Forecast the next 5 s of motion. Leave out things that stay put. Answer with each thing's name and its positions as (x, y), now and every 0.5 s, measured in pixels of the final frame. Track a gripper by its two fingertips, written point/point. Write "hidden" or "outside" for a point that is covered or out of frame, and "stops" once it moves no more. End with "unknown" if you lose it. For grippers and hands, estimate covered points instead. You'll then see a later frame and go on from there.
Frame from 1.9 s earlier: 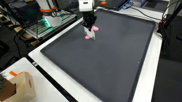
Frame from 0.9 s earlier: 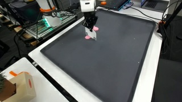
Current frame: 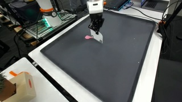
white dough scraper: (97, 36) (93, 36) (90, 34) (93, 27) (95, 16) (96, 12) (96, 14) (96, 15) (97, 15) (97, 16) (99, 17)
gripper: (97, 34)/(98, 34) (93, 34)/(94, 34) (90, 32)/(91, 32) (93, 25)/(93, 25) (96, 13)/(96, 13) (98, 6)/(98, 6) (99, 9)/(99, 9) (98, 13)/(98, 13) (98, 15)/(98, 15) (98, 16)/(98, 15) (101, 15)/(101, 15)

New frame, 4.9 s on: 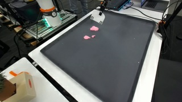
white dough scraper: (98, 17) (101, 17) (104, 19) (104, 22) (102, 27) (96, 32) (91, 33) (86, 34) (84, 33) (84, 30) (84, 26)
gripper: (100, 15)/(100, 15) (104, 16)/(104, 15) (107, 17)/(107, 17) (105, 21)/(106, 20) (101, 25)/(102, 25) (94, 30)/(94, 30) (88, 32)/(88, 31) (83, 32)/(84, 31) (81, 32)/(81, 31) (80, 30)/(81, 30) (81, 26)/(82, 26)

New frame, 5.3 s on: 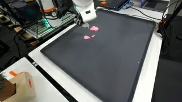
white dough scraper: (83, 24) (86, 21) (89, 17) (93, 11) (98, 6) (100, 2) (100, 2) (99, 10) (97, 17) (95, 20) (94, 23)
gripper: (83, 23)/(83, 23) (87, 20)/(87, 19) (91, 16)/(91, 15) (95, 10)/(95, 9) (99, 3)/(99, 3) outside outside (101, 7)/(100, 7) (98, 15)/(98, 14) (96, 19)/(96, 19) (95, 22)/(95, 22)

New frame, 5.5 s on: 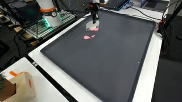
white dough scraper: (93, 25) (93, 25) (95, 25) (95, 25) (94, 26) (93, 27) (91, 28) (90, 28) (92, 27) (95, 26) (97, 26)
gripper: (94, 23)/(94, 23) (95, 23)/(95, 23) (96, 23)/(96, 23) (97, 23)/(97, 23) (96, 25)/(96, 24) (94, 26)/(94, 25) (92, 26)/(92, 26) (91, 27)/(91, 26) (93, 26)/(93, 26) (97, 25)/(97, 25) (99, 25)/(99, 25)

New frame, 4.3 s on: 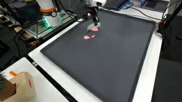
white dough scraper: (94, 27) (97, 26) (97, 26) (98, 26) (99, 22) (100, 12) (100, 6) (97, 10) (94, 19) (90, 27) (88, 32)
gripper: (96, 25)/(96, 25) (99, 25)/(99, 24) (100, 25)/(100, 25) (100, 25)/(100, 25) (101, 20)/(101, 20) (102, 9)/(102, 9) (102, 3)/(102, 3) (98, 8)/(99, 7) (92, 17)/(93, 17) (88, 26)/(88, 26) (87, 31)/(87, 30)

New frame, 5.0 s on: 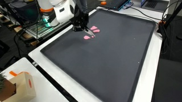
white dough scraper: (88, 32) (91, 32) (94, 31) (95, 29) (97, 27) (98, 24) (98, 21) (98, 19) (96, 19) (95, 19) (95, 19)
gripper: (87, 31)/(87, 30) (89, 31)/(89, 31) (92, 30)/(93, 30) (95, 27)/(96, 27) (99, 25)/(99, 25) (100, 23)/(100, 23) (101, 19)/(101, 19) (100, 17)/(100, 16) (99, 16)/(99, 16) (97, 17)/(97, 17) (97, 18)/(97, 17)

